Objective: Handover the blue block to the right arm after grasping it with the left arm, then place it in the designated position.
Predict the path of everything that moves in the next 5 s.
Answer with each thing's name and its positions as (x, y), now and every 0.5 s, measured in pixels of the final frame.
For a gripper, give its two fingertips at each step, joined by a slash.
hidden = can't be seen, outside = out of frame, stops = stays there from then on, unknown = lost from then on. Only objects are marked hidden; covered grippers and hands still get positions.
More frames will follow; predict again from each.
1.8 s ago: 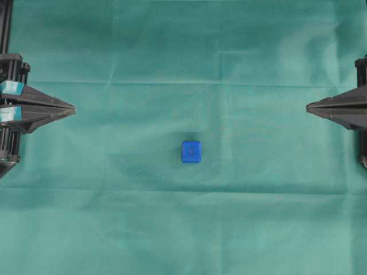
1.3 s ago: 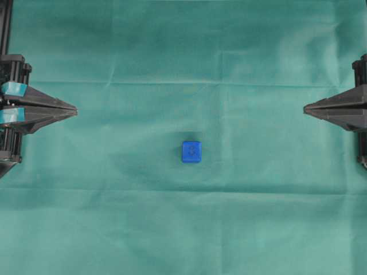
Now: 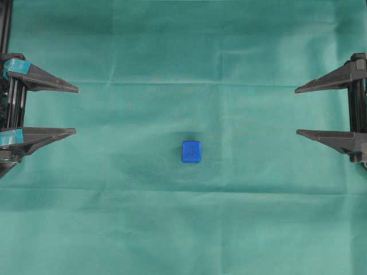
robot's left gripper: (79, 79)/(73, 133) (78, 75)/(72, 130) (135, 77)/(132, 132) (195, 79)/(194, 135) (208, 87)/(207, 140) (207, 104)/(207, 152) (205, 105)/(205, 153) (206, 105)/(206, 152) (206, 106)/(206, 153) (200, 116)/(200, 159) (201, 127)/(201, 166)
robot's right gripper: (306, 135)/(302, 83) (307, 135)/(302, 83) (306, 134)/(302, 83) (304, 135)/(300, 84) (304, 135)/(300, 84) (304, 135)/(300, 84) (303, 135)/(299, 84) (303, 135)/(299, 84) (303, 135)/(299, 84) (300, 136)/(296, 86) (297, 137)/(294, 87)

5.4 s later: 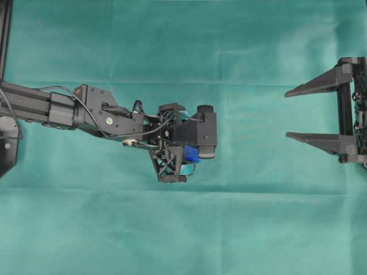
blue block: (192, 152) (192, 152) (191, 152) (193, 146) (196, 134) (195, 124) (192, 122) (191, 122) (191, 122) (189, 119) (170, 109)
robot's left gripper: (198, 132)/(198, 168) (196, 137)/(196, 163) (196, 142)/(196, 159) (199, 136)/(199, 154) (204, 125)/(204, 145) (202, 111)/(201, 135) (200, 112)/(198, 136) (200, 112)/(198, 136) (200, 112)/(198, 136) (200, 110)/(199, 134) (178, 96)/(176, 123)

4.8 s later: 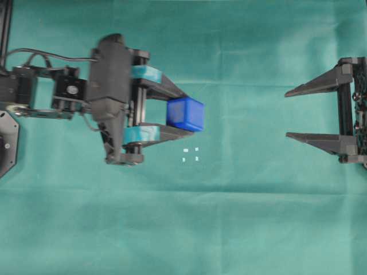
blue block: (185, 114) (157, 105) stops
robot's left gripper: (193, 102)/(192, 128) (168, 93)/(167, 121) stops
robot's right gripper: (296, 138)/(292, 88) (296, 138)/(292, 88) (296, 138)/(292, 87) (298, 137)/(297, 81) (295, 128)/(303, 84) (294, 124)/(304, 90) (294, 125)/(304, 91) (294, 125)/(304, 90) (293, 125)/(303, 91) (275, 126)/(281, 92) (221, 127)/(215, 95)

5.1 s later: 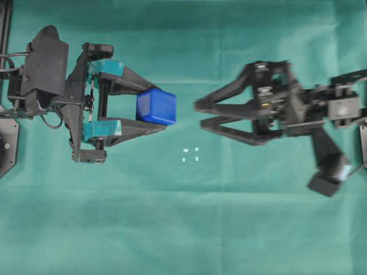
blue block: (157, 107) (157, 107) (158, 107) (159, 109) (159, 109) (160, 110) (177, 108) (195, 111) (198, 111) stops
robot's left gripper: (167, 95)/(166, 121) (168, 95)/(167, 121) (168, 95)/(167, 121) (168, 96)/(167, 122) (168, 94)/(167, 124) (169, 81)/(166, 137) (150, 80)/(146, 137) stops
robot's right gripper: (208, 126)/(200, 94) (161, 125)/(145, 97) (156, 120)/(139, 95) (157, 116)/(143, 98) (157, 116)/(143, 98) (157, 116)/(143, 98) (176, 115)/(163, 96) (195, 117)/(186, 91) (190, 127)/(187, 88) (191, 125)/(189, 87) (191, 124)/(190, 87)

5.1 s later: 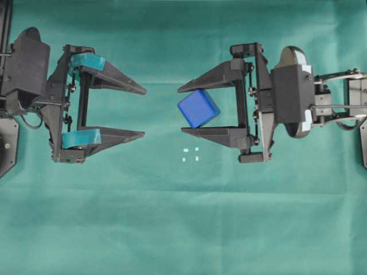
blue block: (199, 108) (199, 108) (200, 106) (211, 106) (221, 108) (218, 114) (204, 131) (191, 147) (184, 153) (179, 156) (178, 155)
robot's right gripper: (191, 124)/(190, 86) (191, 124)/(190, 86) (192, 122)/(191, 85) (204, 120)/(206, 86) (215, 122)/(220, 90) (212, 125)/(216, 94) (195, 145)/(198, 117) (184, 160)/(186, 135) (177, 166)/(179, 142) (174, 167)/(176, 143) (174, 166)/(175, 142)

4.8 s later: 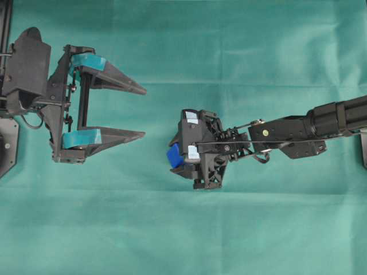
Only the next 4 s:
blue block: (179, 155) (182, 155) (195, 157) (198, 158) stops
robot's right gripper: (174, 166)/(176, 142) (173, 171)/(176, 137) (174, 170)/(176, 135) (180, 153)/(184, 113) (194, 138)/(199, 93) (206, 133)/(212, 86) (234, 129)/(238, 80) (240, 128)/(244, 78) (240, 128)/(243, 78)

